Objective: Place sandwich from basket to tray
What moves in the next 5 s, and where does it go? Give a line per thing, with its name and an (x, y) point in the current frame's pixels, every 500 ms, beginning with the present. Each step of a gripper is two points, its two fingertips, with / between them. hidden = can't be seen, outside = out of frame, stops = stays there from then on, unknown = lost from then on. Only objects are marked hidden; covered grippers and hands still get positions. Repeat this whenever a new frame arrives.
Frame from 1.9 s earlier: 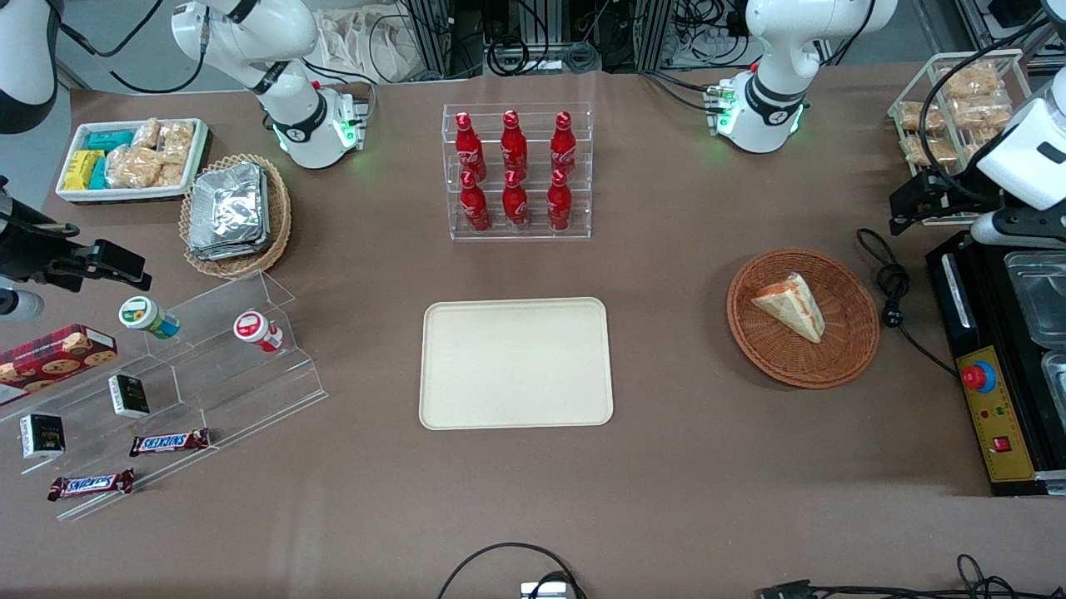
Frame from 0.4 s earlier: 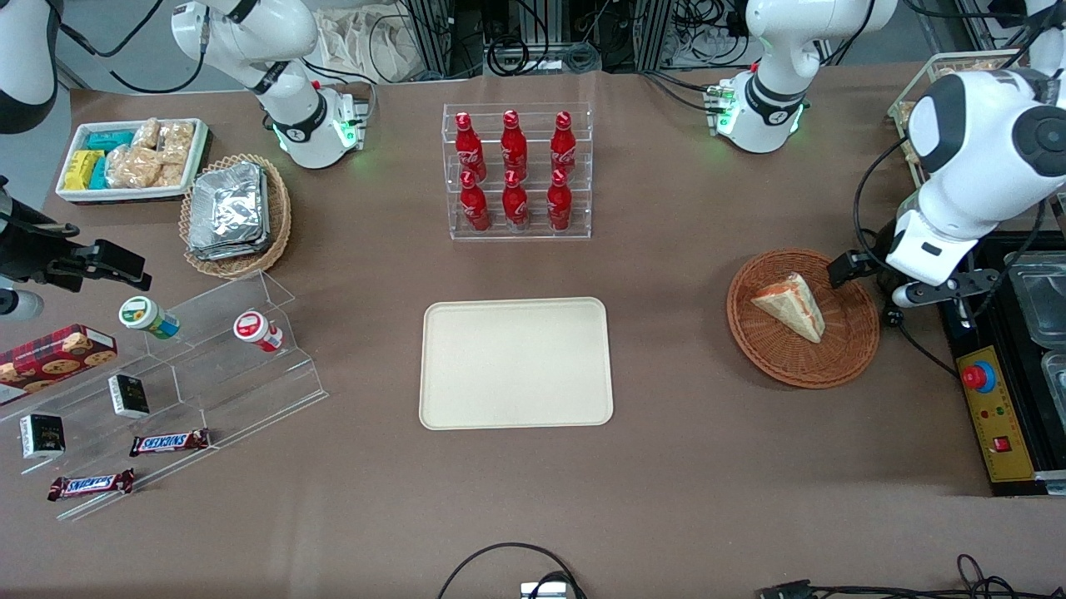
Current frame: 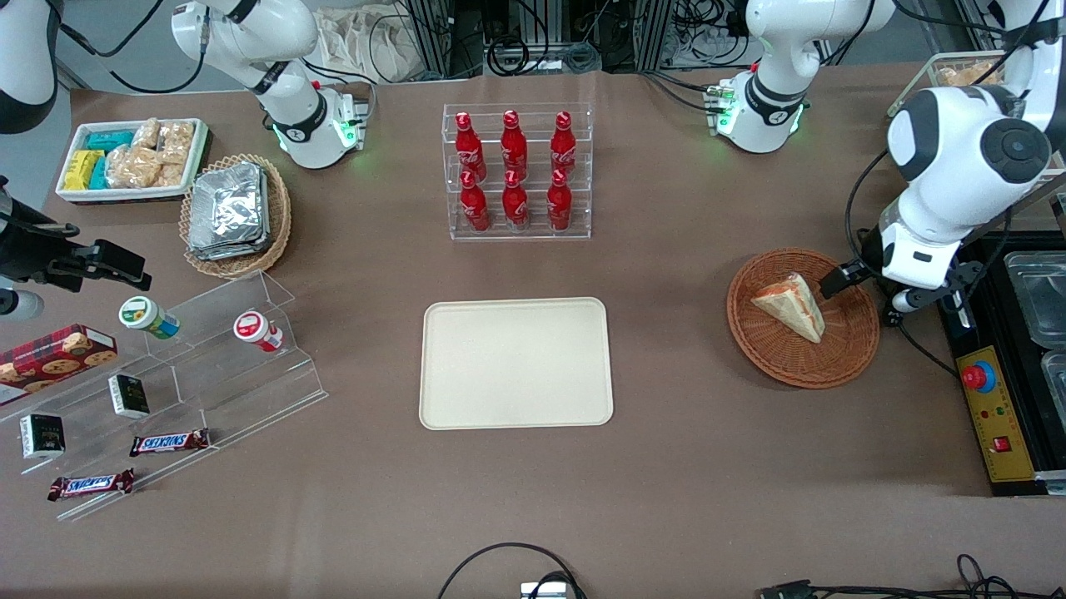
triangular wrapped sandwich: (793, 306) (793, 306) (793, 306) (793, 306) (791, 308) (789, 310) (786, 313) (755, 320) (721, 327) (673, 333) (627, 338)
gripper: (825, 294)/(868, 274) (808, 303)/(840, 275) (788, 309)/(814, 279) (779, 311)/(803, 283) (776, 312)/(796, 289) (781, 308)/(789, 300) (778, 301)/(784, 297) (761, 299)/(768, 295) (713, 307)/(722, 305) (671, 310)/(680, 309) (625, 311)/(634, 311)

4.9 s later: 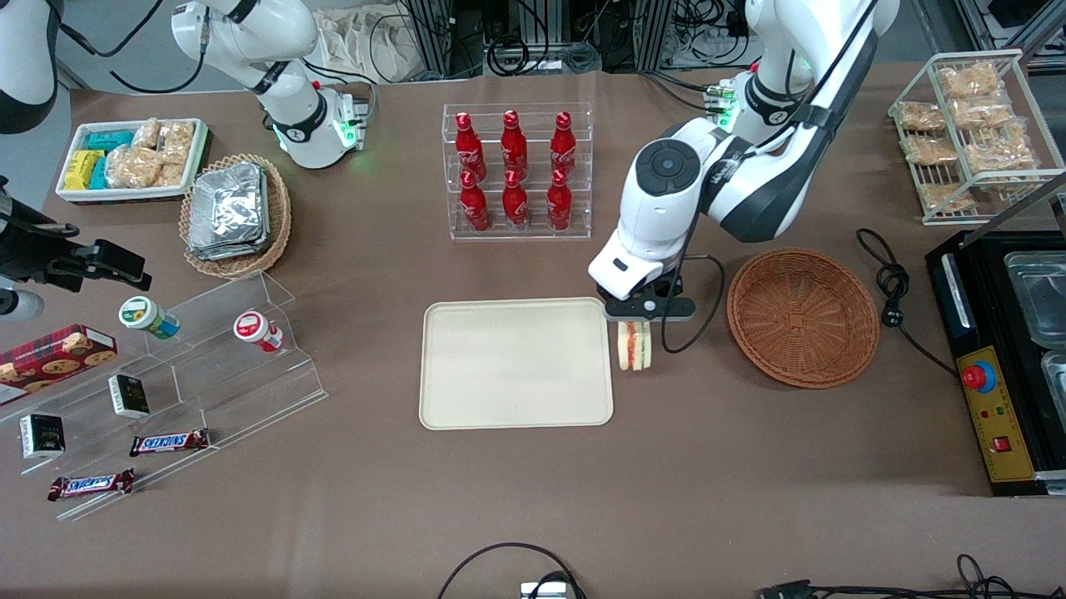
triangular wrapped sandwich: (633, 338) (596, 342) (572, 346) stops
gripper: (629, 310)/(638, 310) (598, 316)/(610, 317) (571, 324)/(582, 326) (562, 330)/(572, 331) (564, 332)/(576, 333) (554, 330)/(586, 333) (553, 339)/(596, 339) (566, 357)/(615, 353) (625, 376)/(680, 363) (680, 379)/(736, 358) (734, 370)/(792, 351)

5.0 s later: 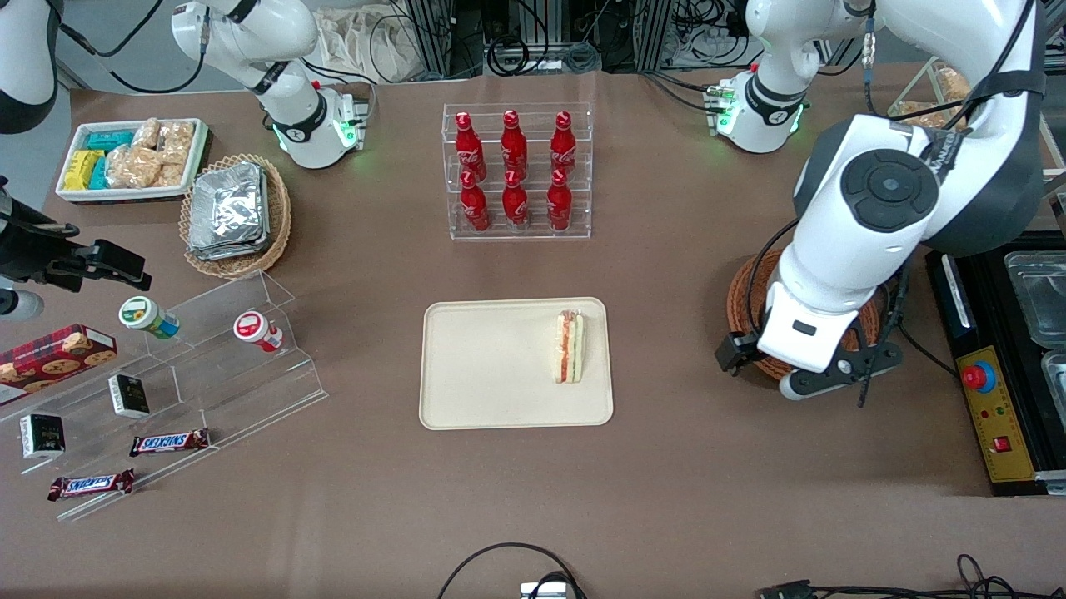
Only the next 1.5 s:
gripper: (734, 370)/(792, 351) (800, 344)/(864, 332) (861, 291)/(931, 289) (901, 238)/(977, 241)

